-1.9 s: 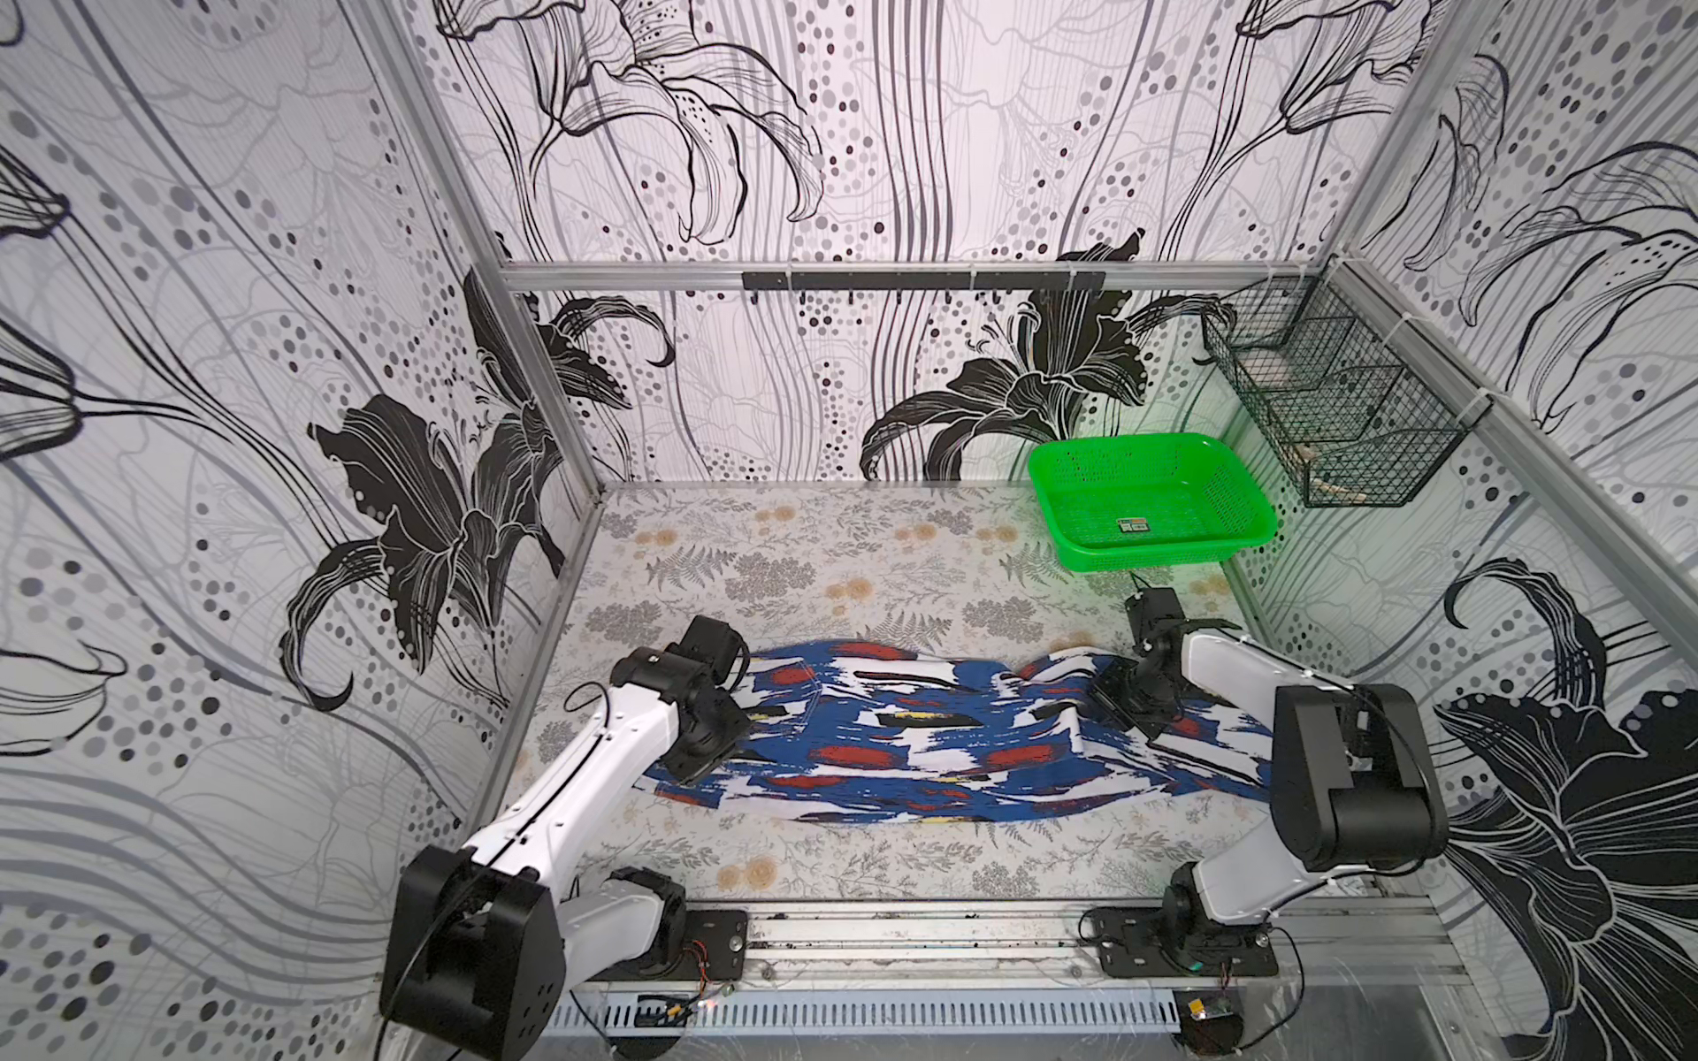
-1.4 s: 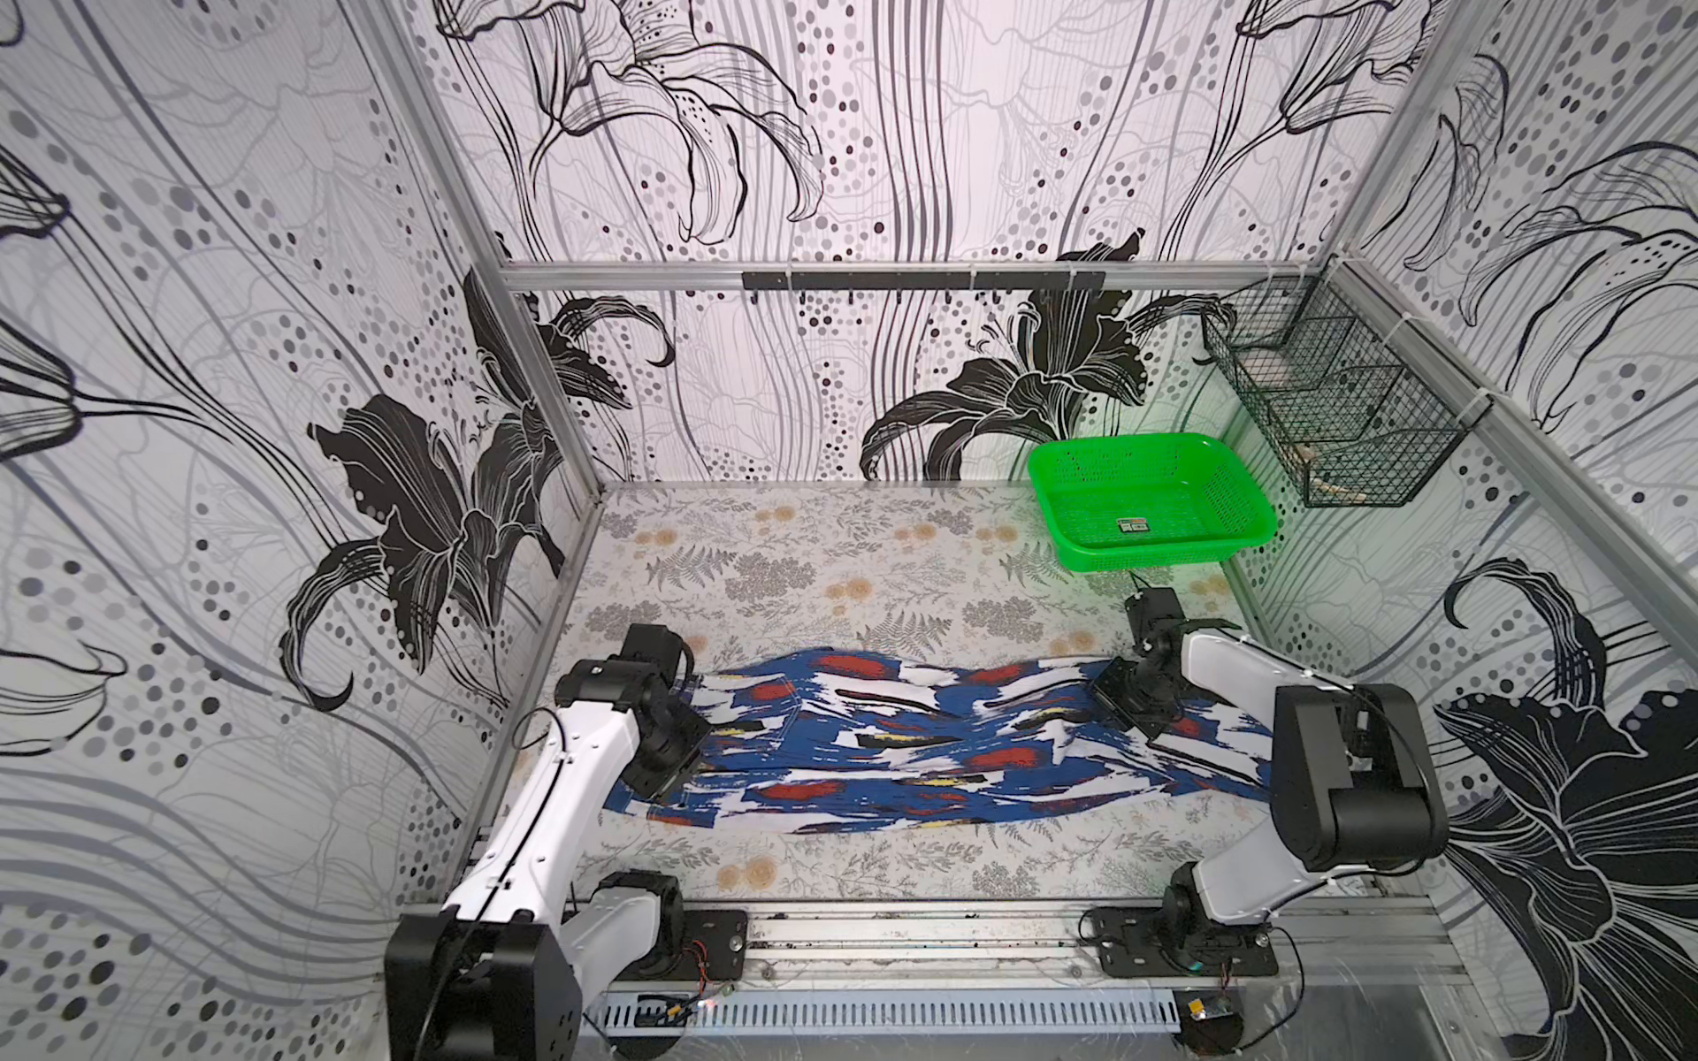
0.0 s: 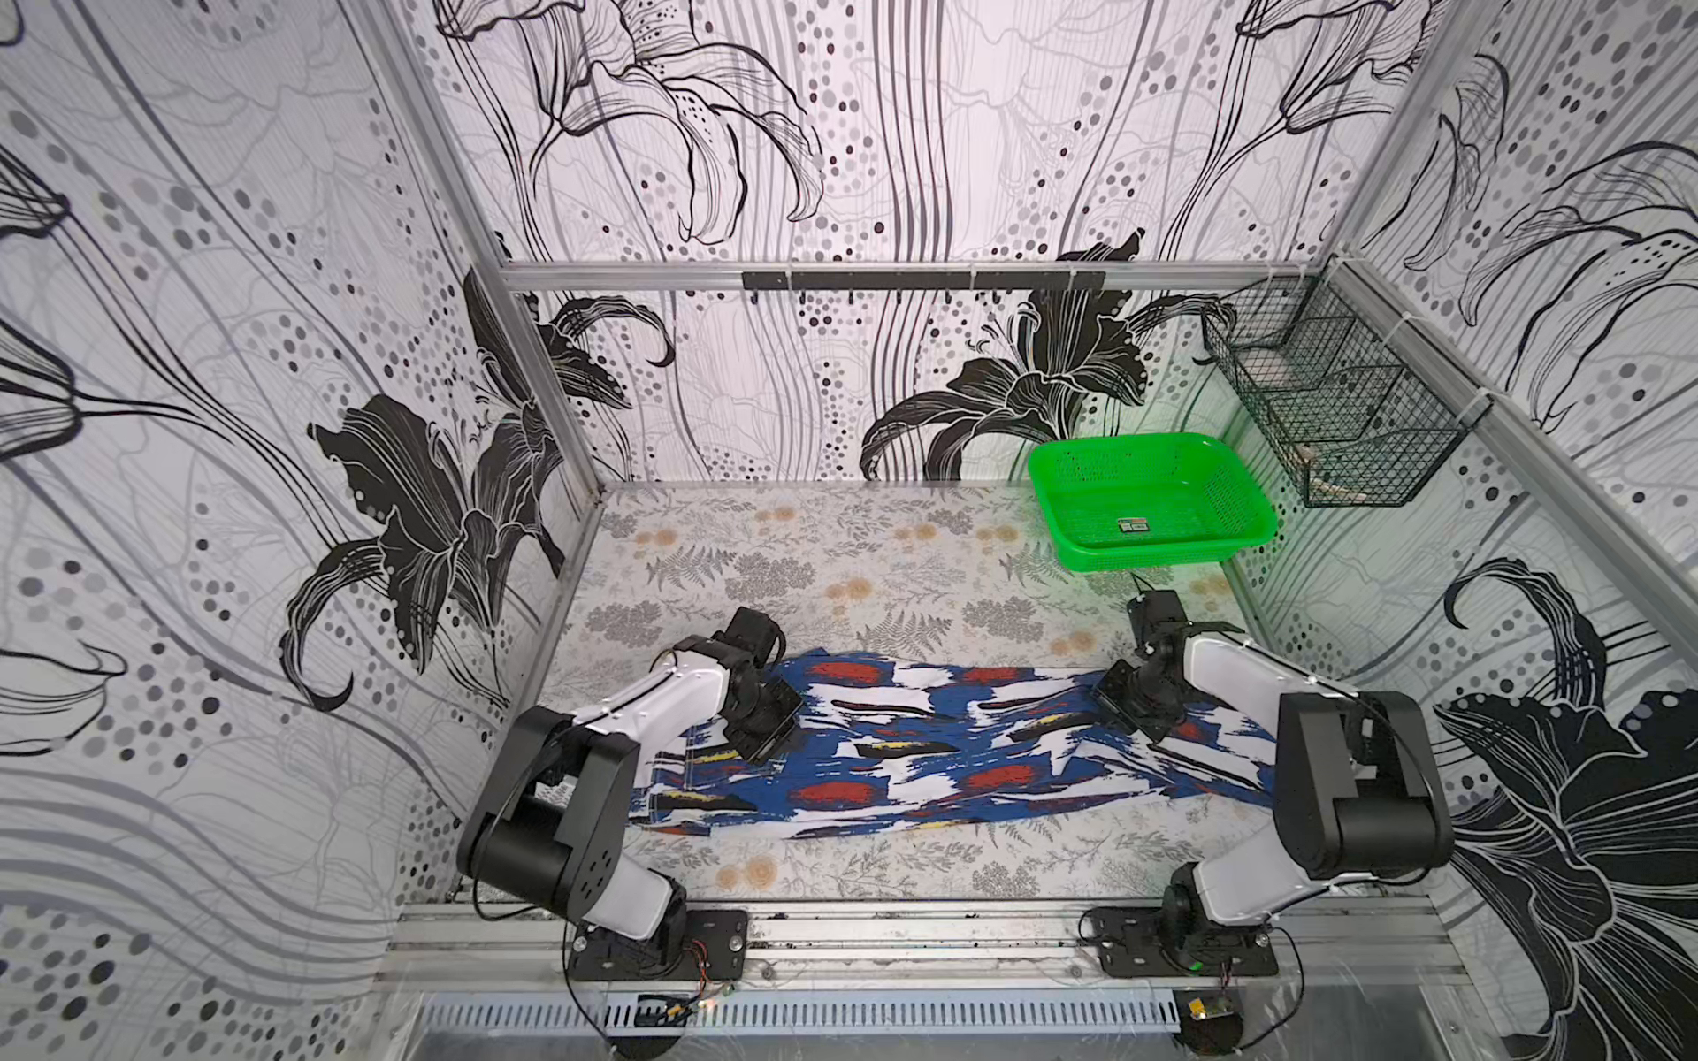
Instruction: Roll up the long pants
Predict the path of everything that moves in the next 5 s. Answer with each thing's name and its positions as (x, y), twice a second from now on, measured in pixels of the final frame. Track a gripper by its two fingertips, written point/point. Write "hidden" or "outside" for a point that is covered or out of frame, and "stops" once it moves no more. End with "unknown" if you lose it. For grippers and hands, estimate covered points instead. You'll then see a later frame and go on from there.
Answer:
blue, white and red patterned long pants: (915, 745) (902, 724) (865, 690) (860, 690) (840, 686) stops
robot's left gripper: (800, 745)/(801, 743) (778, 718)/(779, 717) (733, 665)/(734, 664) (832, 669)/(833, 668) (802, 661)/(803, 660) (783, 657)/(784, 656) (783, 657)/(784, 656) (784, 658)/(785, 658) (784, 659)/(785, 659) (784, 665)/(784, 664) (793, 672)/(794, 670)
robot's right gripper: (1105, 724)/(1106, 725) (1102, 680)/(1135, 707) (1099, 727)/(1130, 754) (1098, 730)/(1129, 758) (1116, 743)/(1147, 772) (1111, 764)/(1136, 792) (1113, 764)/(1132, 784) (1140, 739)/(1145, 744) (1175, 702)/(1180, 706) (1170, 698)/(1191, 716) (1130, 661)/(1143, 674)

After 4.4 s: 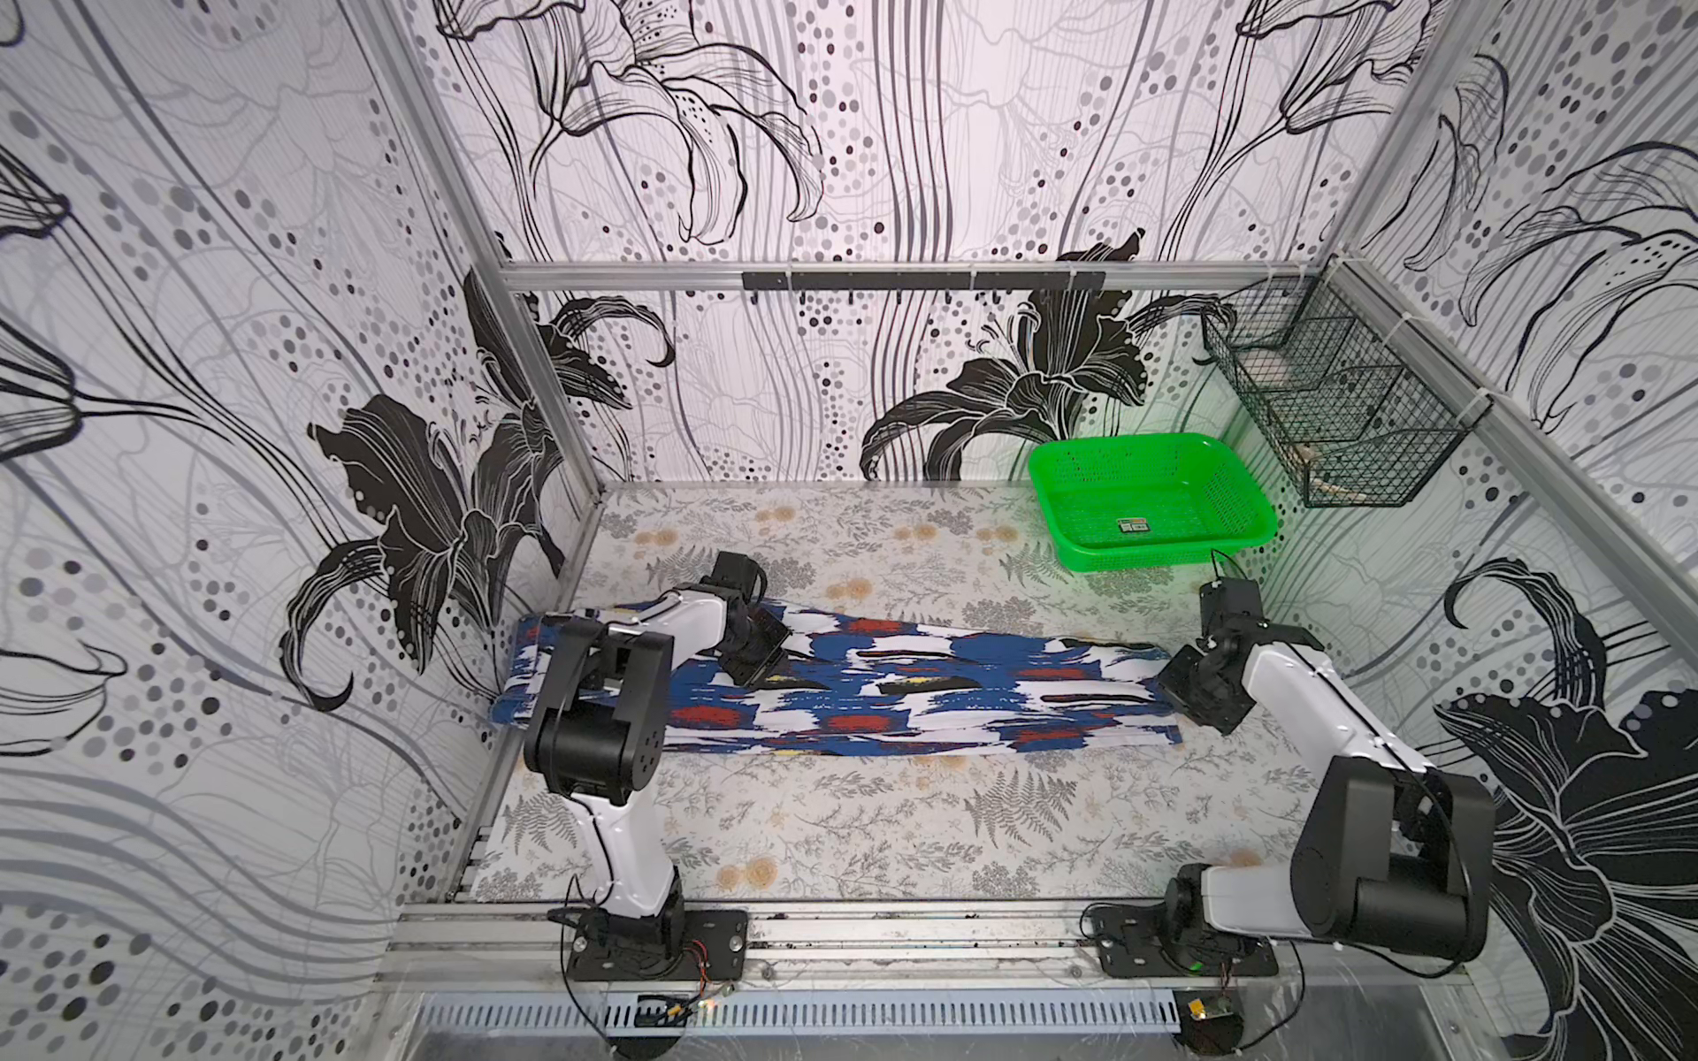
blue, white and red patterned long pants: (828, 682) (828, 682) (828, 682) (828, 682) (863, 679) (894, 677) stops
robot's left gripper: (784, 665)/(785, 664) (788, 670)/(789, 669) (813, 679)/(814, 678) (864, 679)/(865, 678) (898, 675)/(899, 675) (967, 677)/(967, 676) (949, 688)/(950, 688) stops
robot's right gripper: (1177, 704)/(1183, 708) (1145, 661)/(1173, 688) (1071, 657)/(1072, 658) (1121, 683)/(1122, 684) (1126, 697)/(1127, 698) (1141, 678)/(1142, 679) (1203, 710)/(1228, 760) (1227, 725)/(1243, 777) (1240, 695)/(1245, 737) (1232, 718)/(1233, 721) (1245, 698)/(1246, 702)

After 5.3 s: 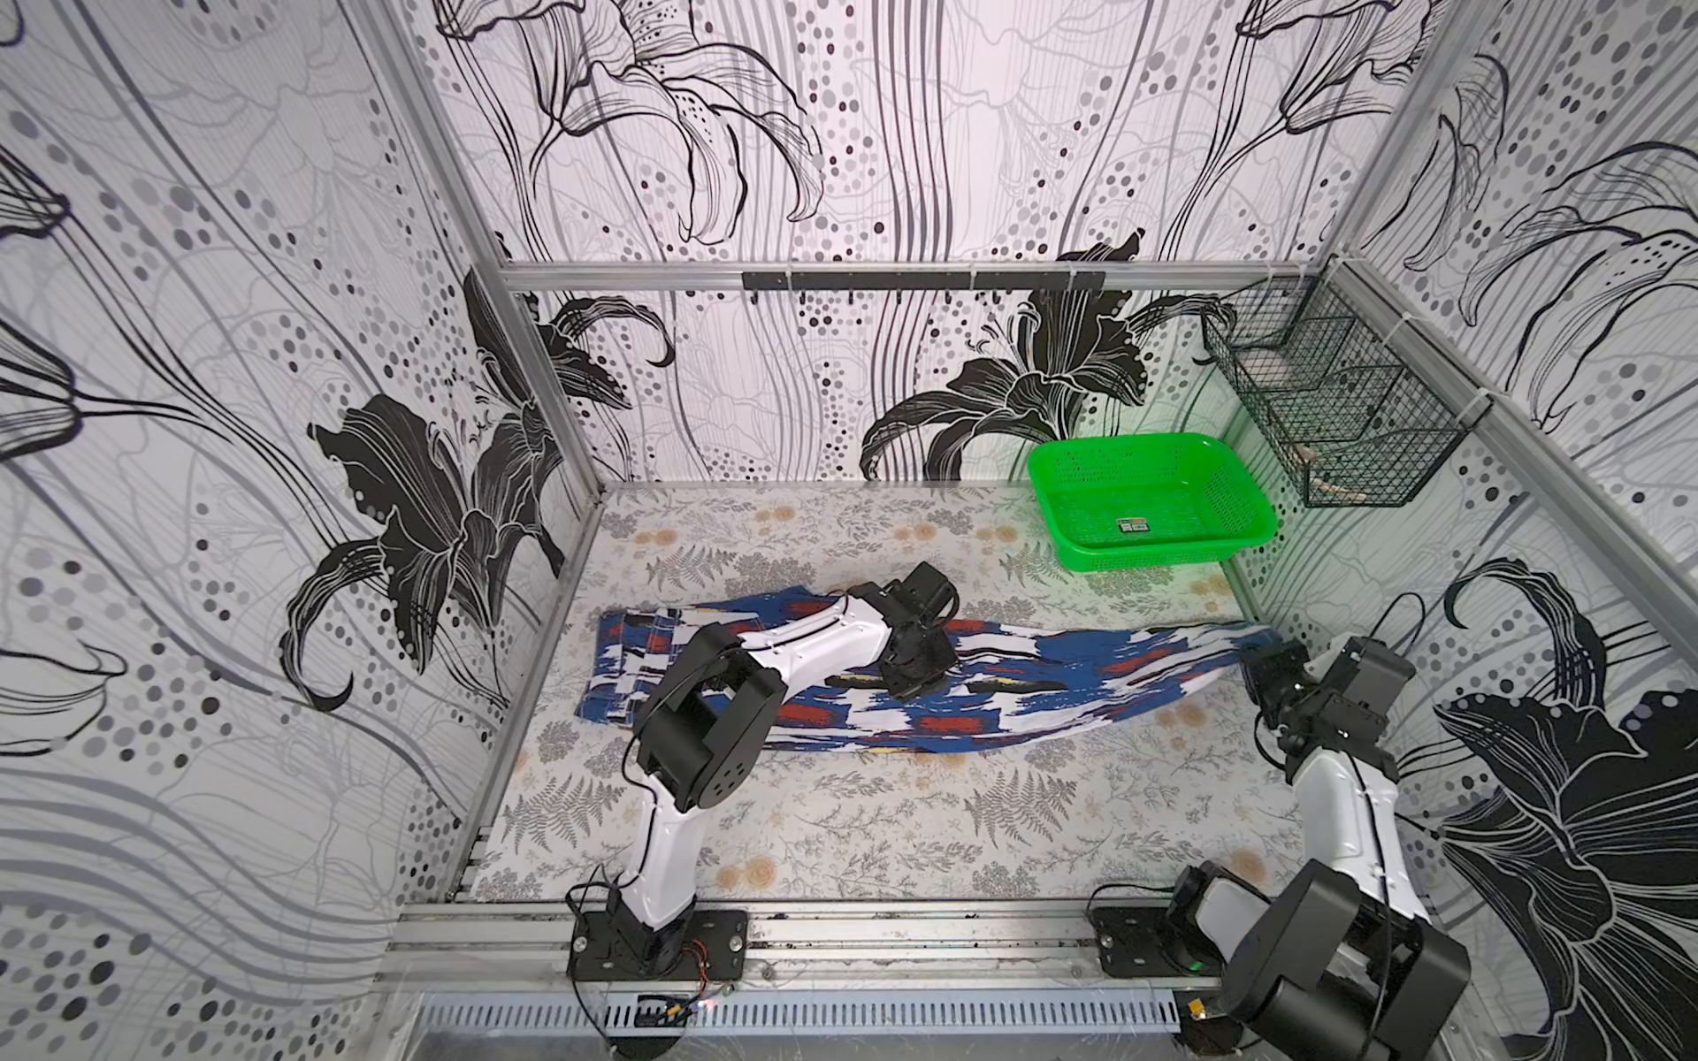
blue, white and red patterned long pants: (897, 676) (882, 672) (846, 666) (820, 663) (808, 662) (801, 666) (791, 671) (784, 672) stops
robot's left gripper: (937, 683)/(938, 682) (916, 688)/(916, 688) (918, 687)/(919, 687) (920, 684)/(922, 683) (858, 641)/(859, 640) (744, 608)/(745, 607) (737, 634)/(738, 633) (730, 655)/(731, 654) (726, 663)/(728, 662) (723, 666)/(724, 665) (737, 687)/(738, 686)
robot's right gripper: (1243, 645)/(1244, 648) (1184, 596)/(1185, 599) (1081, 523)/(1082, 525) (965, 524)/(965, 526) (908, 509)/(908, 510) (815, 533)/(816, 535) (752, 577)/(754, 579) (705, 581)/(707, 582) (679, 625)/(681, 626) (641, 671)/(680, 684) (805, 588)/(854, 597)

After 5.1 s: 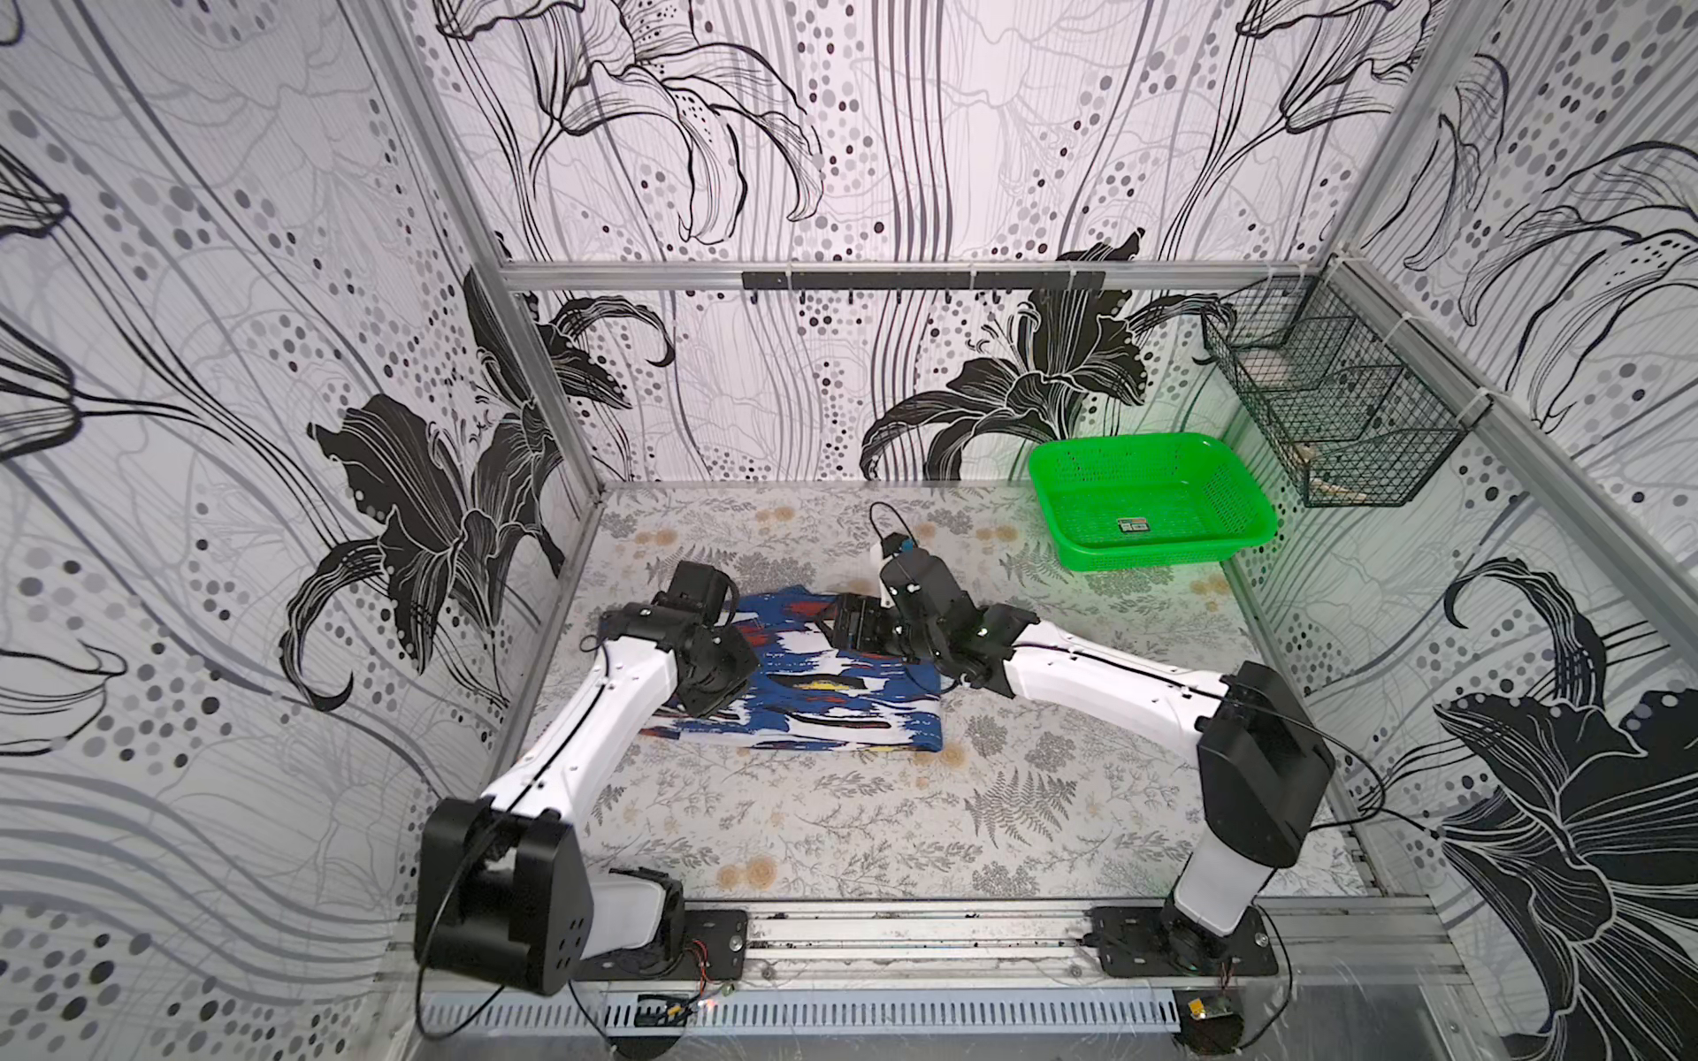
blue, white and red patterned long pants: (775, 674) (775, 674) (775, 674) (809, 682) (856, 691) (870, 692) stops
robot's left gripper: (746, 687)/(747, 686) (748, 662)/(749, 661) (724, 665)/(725, 664) (752, 630)/(753, 629) (844, 628)/(845, 627) (864, 630)/(865, 630) (847, 635)/(848, 635) (827, 699)/(828, 698) (831, 706)/(832, 705) stops
robot's right gripper: (820, 617)/(867, 624) (893, 646)/(894, 646) (882, 689)/(883, 689) (845, 765)/(846, 765) (809, 807)/(810, 806) (816, 808)/(817, 808) (876, 803)/(929, 754) (928, 905)/(923, 844) (937, 938)/(931, 878) stops

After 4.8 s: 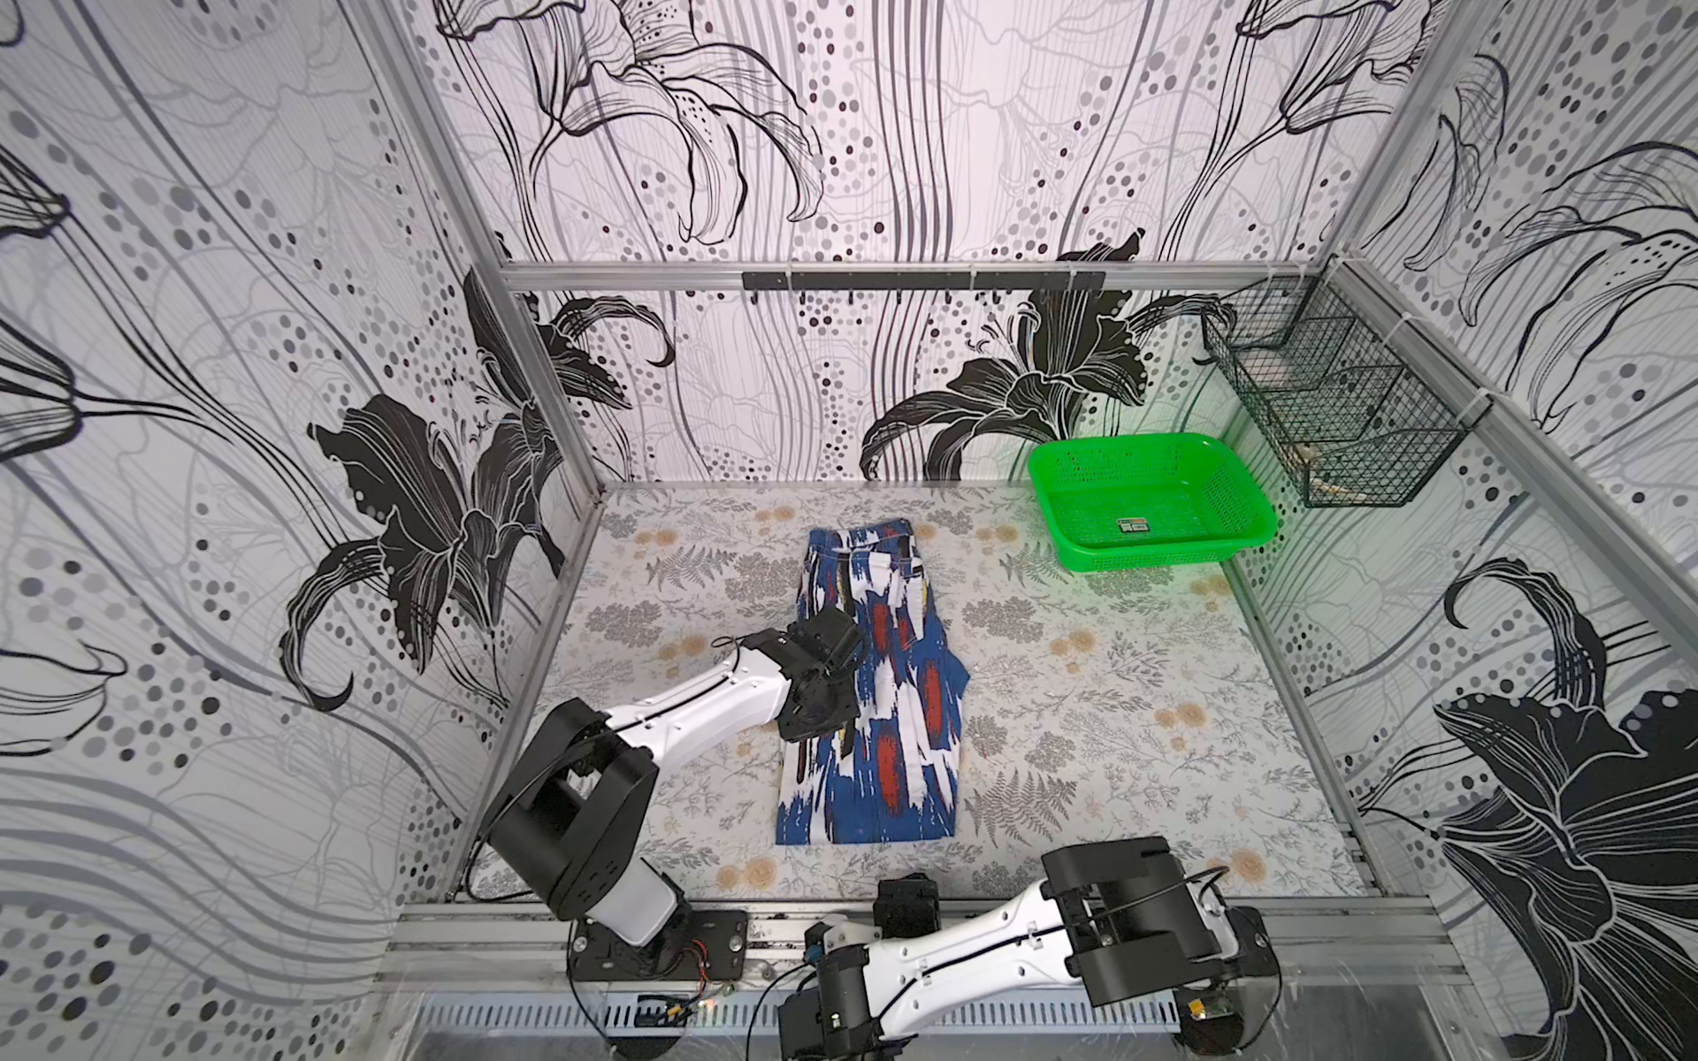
robot's left gripper: (832, 720)/(833, 720) (842, 700)/(843, 700) (841, 702)/(842, 702) (840, 702)/(841, 702) (840, 702)/(841, 702) (838, 704)/(839, 704) (832, 707)/(833, 706) (779, 691)/(781, 690) (750, 724)/(751, 723) (775, 747)/(777, 746) (794, 753)/(796, 753)
robot's right gripper: (926, 935)/(920, 874) (878, 919)/(880, 861) (897, 858)/(906, 807) (911, 855)/(922, 805) (908, 842)/(919, 794) (906, 829)/(911, 809) (908, 822)/(909, 818) (885, 821)/(887, 818) (867, 828)/(869, 827) (854, 816)/(857, 815) (852, 812)/(855, 812)

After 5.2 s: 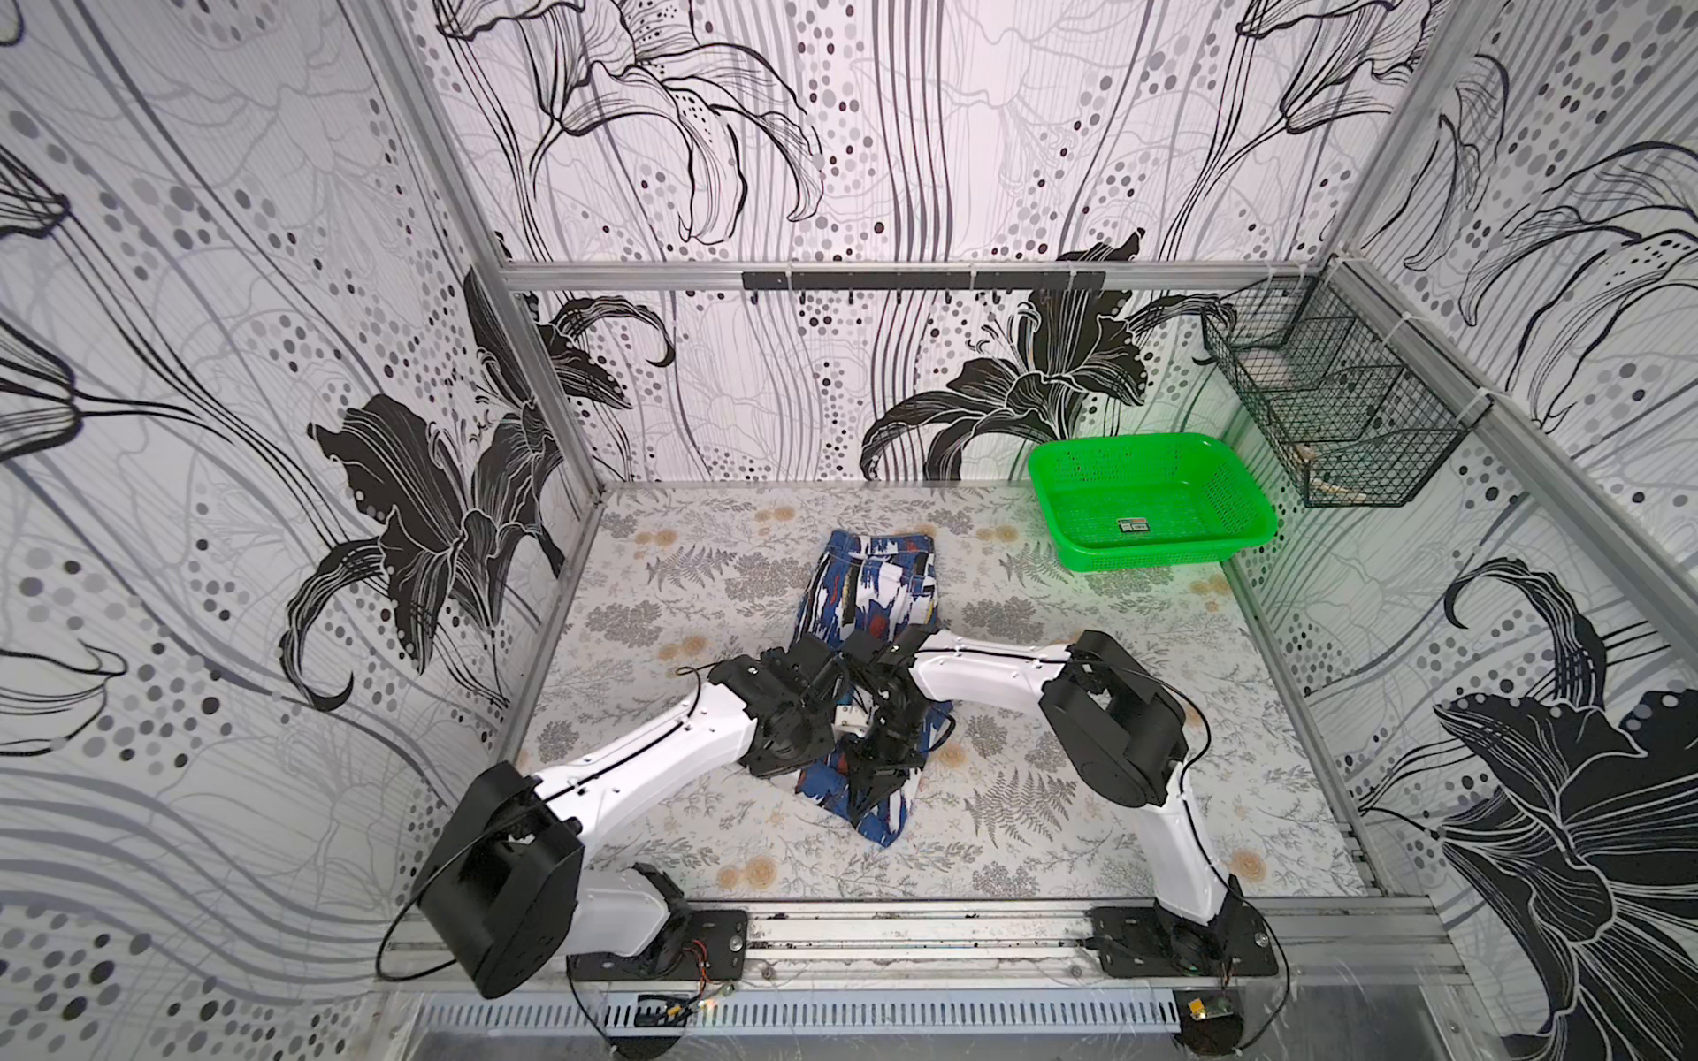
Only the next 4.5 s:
robot's left gripper: (805, 756)/(806, 755) (796, 747)/(797, 746) (786, 784)/(787, 783) (813, 743)/(814, 743) (808, 750)/(809, 750) (801, 760)/(802, 760) (807, 764)/(808, 764) (810, 761)/(811, 760) (812, 750)/(814, 749) (816, 737)/(818, 737)
robot's right gripper: (852, 812)/(855, 812) (852, 811)/(855, 811) (852, 811)/(855, 810) (854, 812)/(857, 811) (854, 812)/(857, 811) (854, 812)/(857, 812) (853, 809)/(867, 806) (856, 789)/(904, 724) (837, 801)/(883, 749) (883, 868)/(909, 812)

